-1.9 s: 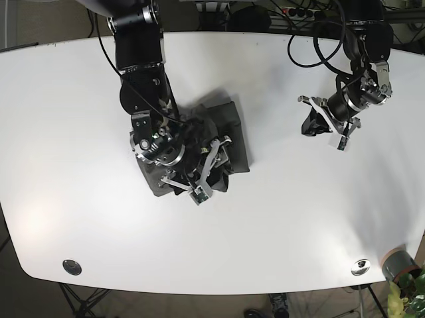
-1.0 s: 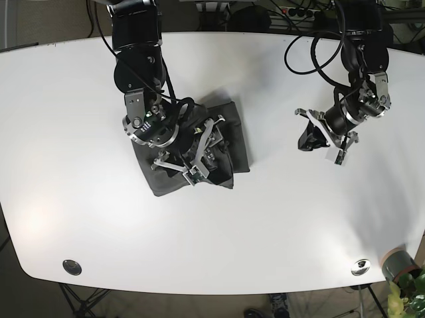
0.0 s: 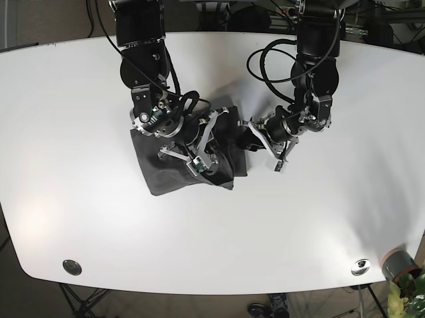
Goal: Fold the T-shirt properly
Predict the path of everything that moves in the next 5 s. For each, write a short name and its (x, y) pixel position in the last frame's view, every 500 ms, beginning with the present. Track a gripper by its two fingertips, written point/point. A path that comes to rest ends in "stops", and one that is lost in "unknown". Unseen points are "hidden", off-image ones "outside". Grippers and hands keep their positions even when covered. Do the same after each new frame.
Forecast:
grey T-shirt: (190, 148) (196, 146) (196, 146) (196, 146) (197, 145) (201, 145) (206, 146) (208, 146) (215, 148) (221, 153) (222, 155)
robot's left gripper: (249, 149)/(244, 147) (251, 148)/(246, 146) (278, 155)/(272, 153) (254, 173)/(247, 170) (228, 165)/(222, 161) (247, 165)/(241, 162) (251, 176)/(244, 172) (248, 138)/(242, 134) (271, 142)/(265, 139) (274, 149)/(268, 145) (278, 150)/(272, 147)
robot's right gripper: (217, 149)/(214, 150) (241, 137)/(235, 142) (232, 156)/(209, 169) (186, 190)/(172, 194) (175, 183)/(165, 185) (168, 176)/(159, 178) (161, 187)/(151, 190) (154, 185)/(143, 187) (160, 174)/(150, 175) (159, 170)/(149, 173) (167, 170)/(157, 173)

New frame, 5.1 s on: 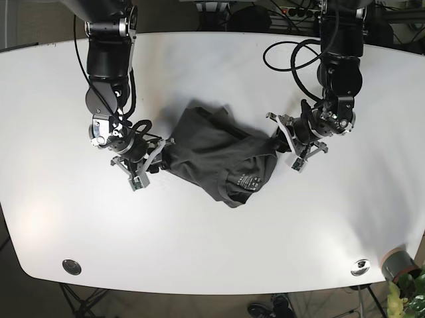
robot's left gripper: (279, 155)/(274, 152) (255, 177)/(250, 174) (261, 193)/(255, 189) (265, 173)/(259, 168) (264, 162)/(248, 155) (254, 146)/(252, 145) (261, 146)/(260, 145) (270, 144)/(268, 144) (279, 161)/(261, 156) (270, 161)/(252, 156) (255, 157)/(255, 157)
robot's right gripper: (167, 165)/(157, 168) (168, 137)/(158, 141) (188, 123)/(178, 128) (178, 159)/(160, 168) (204, 157)/(183, 166) (200, 156)/(195, 158) (190, 160)/(187, 161) (184, 159)/(181, 160) (198, 161)/(172, 169) (206, 161)/(189, 166) (198, 163)/(195, 164)

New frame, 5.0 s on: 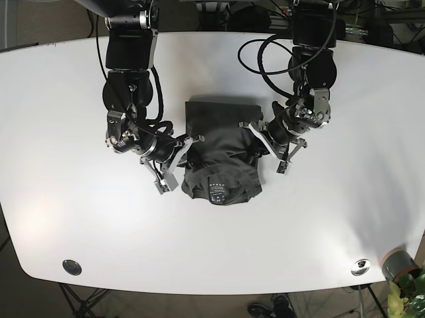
grey T-shirt: (222, 152) (222, 152) (221, 152) (221, 152) (223, 153) (235, 153) (247, 154) (316, 146) (395, 127) (419, 112) (419, 114)
robot's left gripper: (255, 157)/(255, 157) (262, 159)/(261, 159) (285, 166)/(269, 163) (305, 177)/(284, 174) (257, 188)/(234, 183) (230, 177)/(207, 171) (252, 161)/(230, 155) (337, 149)/(318, 142) (412, 124)/(395, 121) outside/(419, 110) (424, 158)/(406, 153)
robot's right gripper: (198, 163)/(195, 164) (187, 165)/(184, 165) (192, 168)/(173, 173) (186, 157)/(162, 166) (176, 148)/(151, 157) (160, 151)/(135, 158) (161, 152)/(136, 158) (160, 153)/(136, 159) (160, 157)/(135, 164) (161, 157)/(136, 164) (160, 152)/(135, 158)

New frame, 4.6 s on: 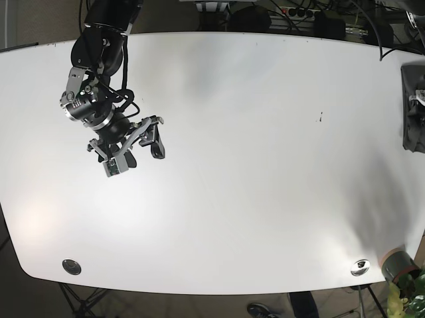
grey T-shirt: (421, 109) (418, 115) (416, 120) (416, 120) (416, 120) (416, 121) (419, 146) (421, 165) (422, 208) hidden hidden
robot's left gripper: outside/(417, 119) (418, 160)/(399, 154) (415, 164)/(395, 161) (395, 165)/(374, 161) (328, 170)/(305, 165) (298, 171)/(275, 166) (310, 170)/(287, 168) (318, 153)/(295, 150) (320, 143)/(297, 140) (319, 141)/(296, 138) (319, 139)/(296, 136)
robot's right gripper: (160, 157)/(135, 164) (158, 150)/(133, 157) (152, 145)/(127, 153) (156, 146)/(130, 154) (167, 163)/(141, 176) (147, 169)/(122, 179) (180, 171)/(157, 185) (200, 175)/(179, 189) (208, 177)/(188, 189) (217, 177)/(197, 188) (208, 170)/(187, 181)

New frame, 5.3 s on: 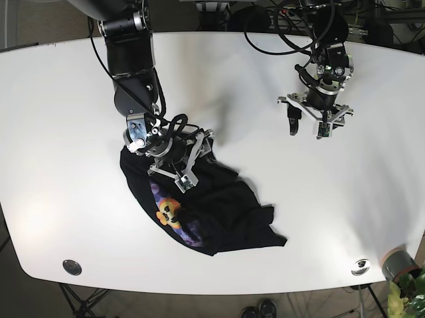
robot's left gripper: (319, 139)/(296, 136) (317, 138)/(294, 135) (317, 138)/(294, 135) (317, 138)/(294, 135) (317, 138)/(295, 135) (317, 138)/(295, 135) (317, 138)/(295, 135) (318, 138)/(295, 135) (317, 142)/(295, 139) (317, 145)/(295, 141) (302, 151)/(279, 146)
robot's right gripper: (210, 160)/(189, 172) (211, 139)/(190, 151) (214, 144)/(193, 156) (212, 146)/(202, 154) (218, 137)/(194, 154) (221, 139)/(196, 157) (229, 144)/(206, 162) (218, 154)/(194, 170) (219, 153)/(207, 161) (212, 164)/(210, 165) (196, 221)/(195, 223)

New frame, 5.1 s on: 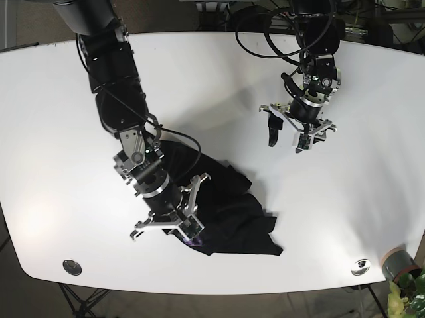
black T-shirt with colourful print: (204, 199) (204, 199) (204, 199) (204, 199) (204, 199) (203, 199) (201, 197) (207, 217) (179, 277) (205, 266) (198, 252)
robot's left gripper: (296, 152)/(273, 146) (285, 149)/(263, 141) (287, 150)/(264, 142) (286, 144)/(264, 137) (287, 142)/(264, 135) (288, 142)/(266, 135) (289, 142)/(267, 135) (287, 143)/(265, 136) (288, 148)/(266, 140) (291, 154)/(268, 146) (295, 185)/(270, 177)
robot's right gripper: (190, 235)/(188, 236) (152, 306)/(150, 307) (205, 229)/(172, 255) (230, 174)/(204, 194) (226, 159)/(202, 177) (217, 173)/(195, 184) (194, 178)/(191, 180) (186, 258)/(182, 260) outside (185, 317)/outside (196, 301)/(192, 305)

